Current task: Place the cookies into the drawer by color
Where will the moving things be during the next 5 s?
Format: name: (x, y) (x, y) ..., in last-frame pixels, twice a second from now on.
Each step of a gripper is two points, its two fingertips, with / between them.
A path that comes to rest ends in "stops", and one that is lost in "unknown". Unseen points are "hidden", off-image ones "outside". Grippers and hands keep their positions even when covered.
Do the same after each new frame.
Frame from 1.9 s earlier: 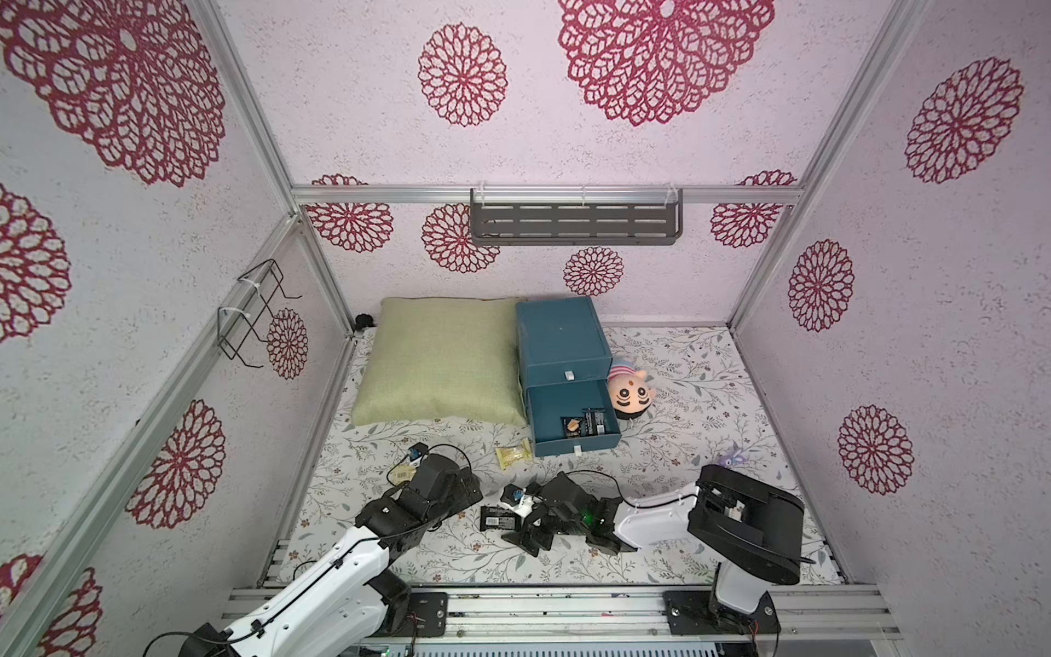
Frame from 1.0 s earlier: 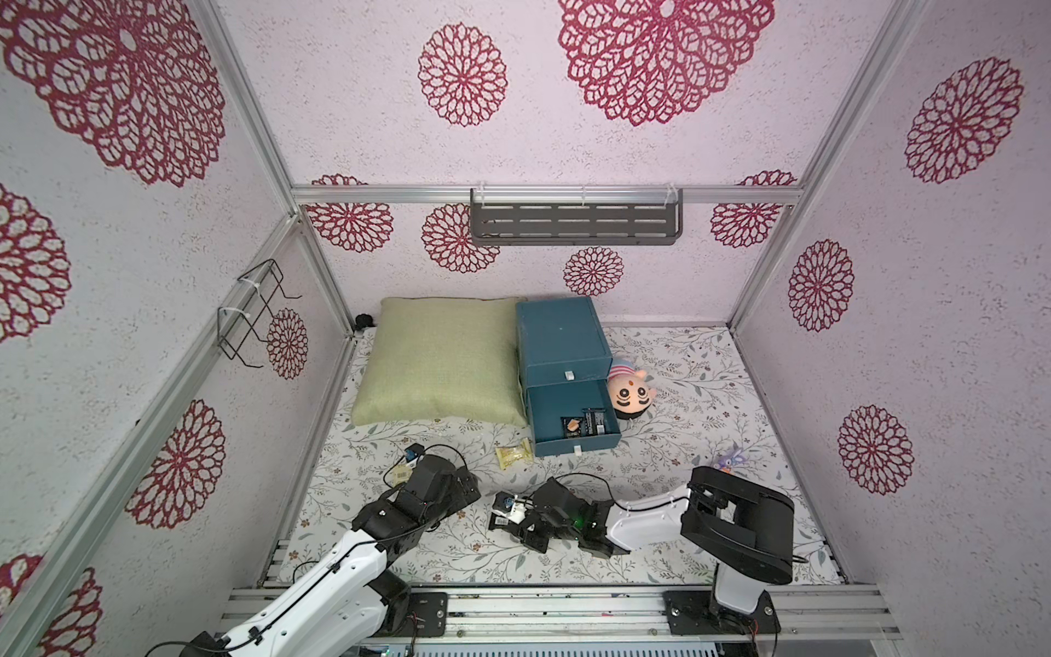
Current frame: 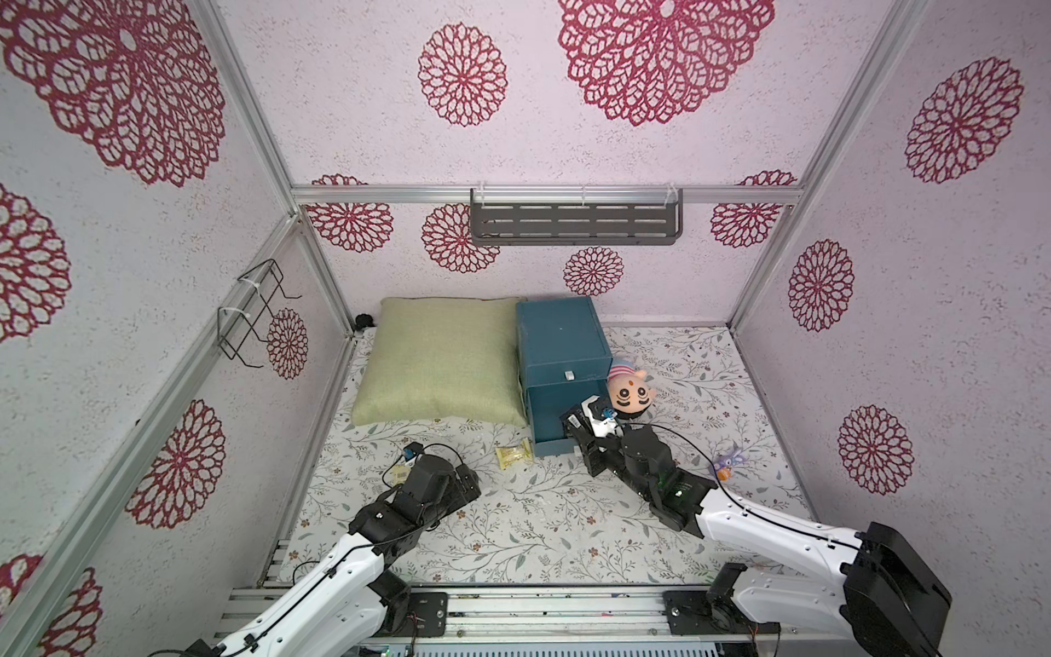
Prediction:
black cookie packet: (576, 422) (589, 410) (586, 423) (585, 424) (585, 424) (585, 424) (585, 424) (585, 424) (581, 407) (577, 394) (576, 388)
teal drawer: (573, 417) (573, 417) (573, 417) (573, 417) (573, 417) (573, 417) (573, 417) (573, 417) (570, 404) (568, 392) (566, 383)
robot's left gripper: (441, 497)/(476, 476) (444, 498)/(478, 477) (447, 488)/(482, 467) (465, 442)/(502, 426) (489, 369)/(527, 357) (499, 348)/(536, 337) (504, 351)/(533, 340) (511, 351)/(535, 341) stops
robot's right gripper: (571, 428)/(584, 420) (582, 410)/(604, 402) (576, 417)/(613, 403) (599, 438)/(634, 431) (599, 466)/(629, 457) (575, 494)/(601, 481) (571, 486)/(595, 476) (577, 453)/(592, 451) (575, 430)/(590, 429) (567, 412)/(581, 413) (563, 396)/(575, 400)

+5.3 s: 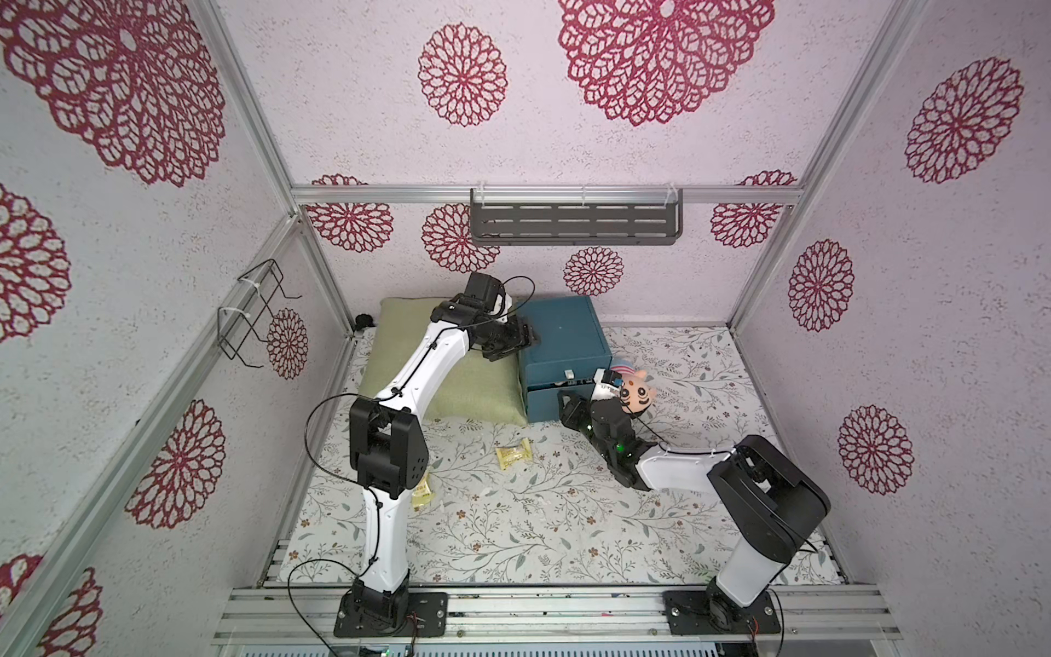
teal drawer: (562, 394) (562, 394) (562, 394) (562, 394) (562, 394) (562, 394) (562, 394) (563, 399) (564, 412) (567, 427) (568, 433)
robot's right gripper: (560, 392)/(572, 396) (558, 387)/(569, 393) (559, 390)/(569, 396) (565, 412)/(582, 421) (561, 414)/(575, 424) (560, 413)/(568, 420) (563, 411)/(566, 414) (564, 417)/(565, 418) (568, 436)/(568, 437) (570, 460)/(571, 460) (571, 469)/(572, 469)

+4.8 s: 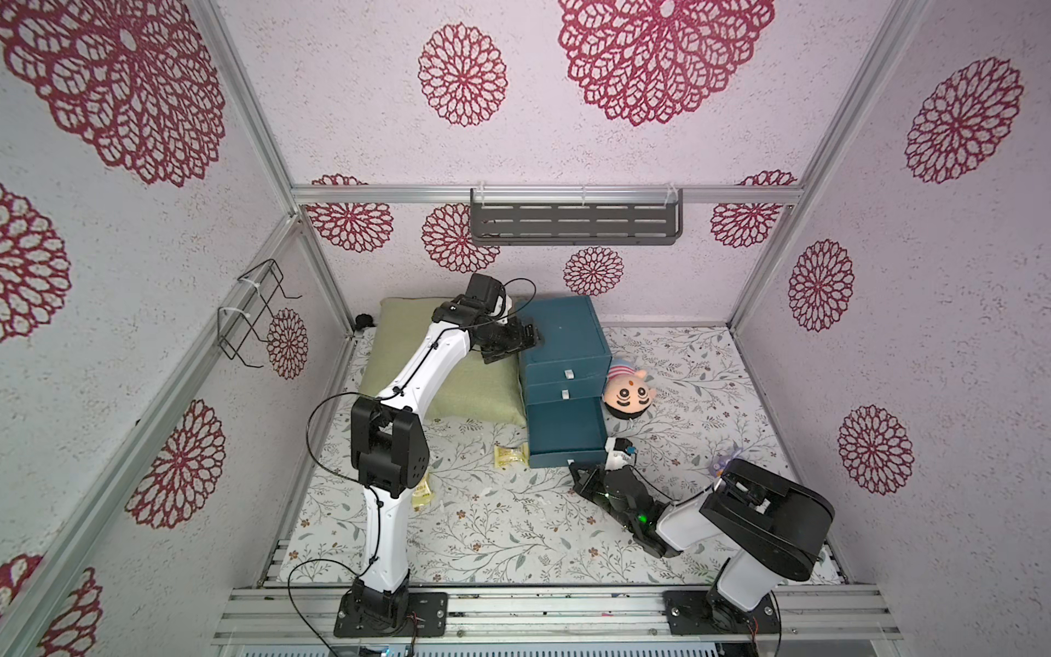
robot's left gripper: (510, 353)/(543, 341) (502, 361)/(536, 349) (471, 398)/(509, 383) (426, 457)/(464, 434) (396, 497)/(431, 468) (407, 499)/(439, 478) (411, 500)/(440, 482) (418, 495)/(437, 484) (425, 491)/(442, 480) (457, 468)/(475, 459) (519, 437)/(538, 431)
robot's right gripper: (571, 467)/(572, 467) (567, 465)/(581, 471) (578, 464)/(608, 467) (606, 465)/(640, 467) (609, 469)/(643, 470) stops

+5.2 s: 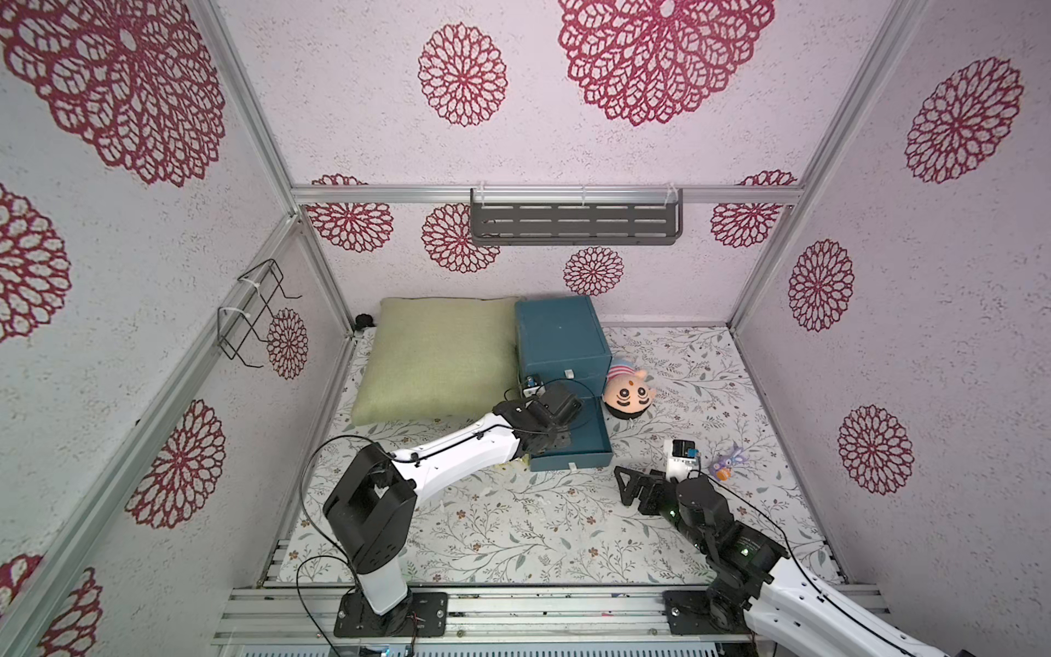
yellow cookie packet: (511, 455) (511, 455) (511, 455) (511, 455) (511, 455) (511, 460) (516, 485) (532, 511) stops
robot's left gripper: (540, 435)/(560, 430) (542, 431)/(562, 429) (523, 432)/(562, 428) (482, 440)/(512, 430) (495, 439)/(511, 435) (497, 446)/(513, 442) (497, 475)/(514, 471) (513, 501)/(532, 497) (493, 491)/(513, 485) (467, 475)/(490, 466) (457, 483)/(480, 473)
robot's right gripper: (616, 470)/(650, 473) (618, 471)/(652, 474) (616, 472)/(651, 475) (616, 472)/(651, 475) (617, 472)/(651, 475) (617, 472)/(652, 475) (617, 471)/(651, 475) (598, 488)/(626, 486) (573, 515)/(598, 503) (542, 527)/(567, 510) (520, 524)/(547, 508)

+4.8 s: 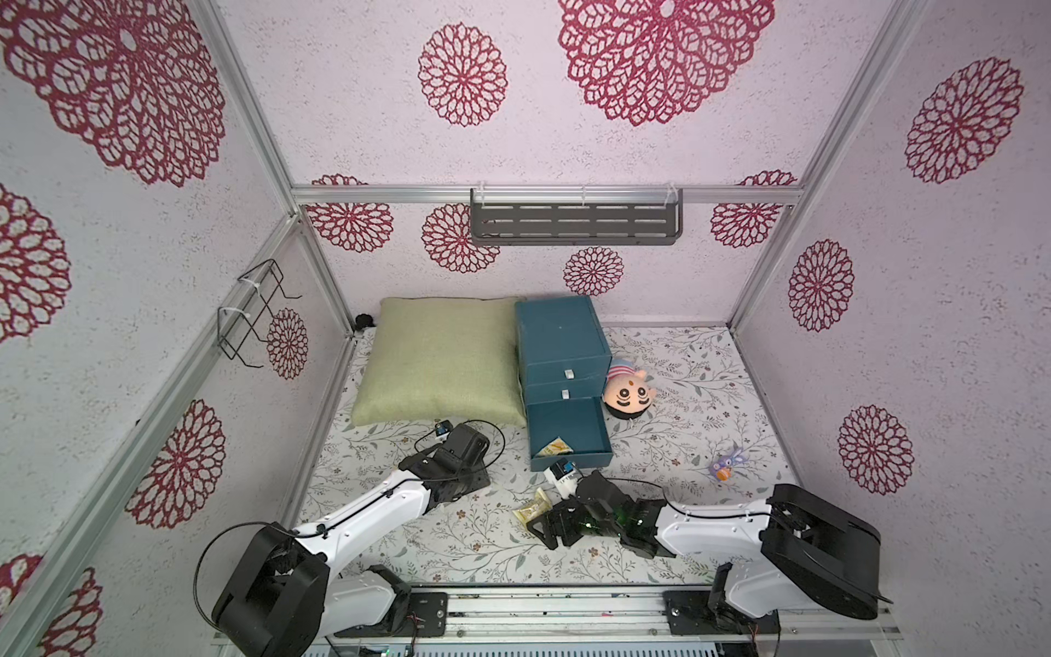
yellow cookie packet: (532, 511) hidden hidden (511, 512) (511, 512) (528, 484) (553, 450) (581, 427) hidden (591, 440) (591, 440)
robot's left gripper: (459, 481)/(482, 472) (452, 484)/(475, 474) (439, 487)/(464, 474) (432, 489)/(461, 472) (427, 491)/(461, 471) (422, 490)/(456, 468) (418, 490)/(452, 467) (415, 492)/(448, 469) (396, 493)/(431, 463) (391, 466)/(411, 446) (393, 466)/(406, 454)
robot's right gripper: (528, 527)/(553, 510) (505, 515)/(532, 499) (489, 527)/(517, 503) (499, 531)/(523, 508) (511, 526)/(525, 512) (521, 508)/(534, 497) (555, 456)/(569, 450) (579, 436)/(594, 432) (569, 437)/(602, 429) (580, 455)/(614, 445) (580, 459)/(613, 450)

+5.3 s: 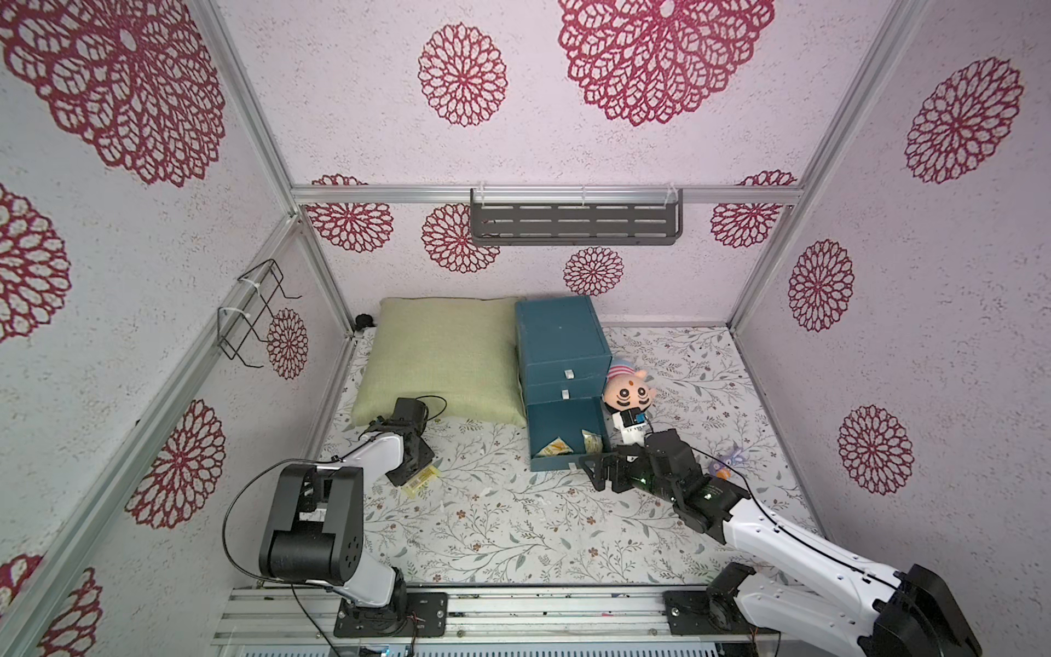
yellow cookie packet: (420, 480) (442, 493) (470, 512) (470, 512) (472, 509) (484, 508) (504, 512) stops
robot's left gripper: (404, 473)/(417, 462) (430, 483)/(445, 472) (483, 491)/(500, 482) (472, 485)/(501, 469) (436, 511)/(471, 485) (468, 501)/(494, 482) (476, 498)/(506, 478) (439, 492)/(472, 465) (434, 499)/(467, 472) stops
robot's right gripper: (580, 460)/(612, 451) (581, 461)/(613, 453) (583, 463)/(614, 456) (574, 476)/(603, 465) (554, 484)/(582, 469) (550, 485)/(577, 469) (541, 501)/(567, 481) (509, 524)/(536, 491) (493, 532)/(513, 503) (501, 522)/(513, 504) (509, 505)/(521, 490)

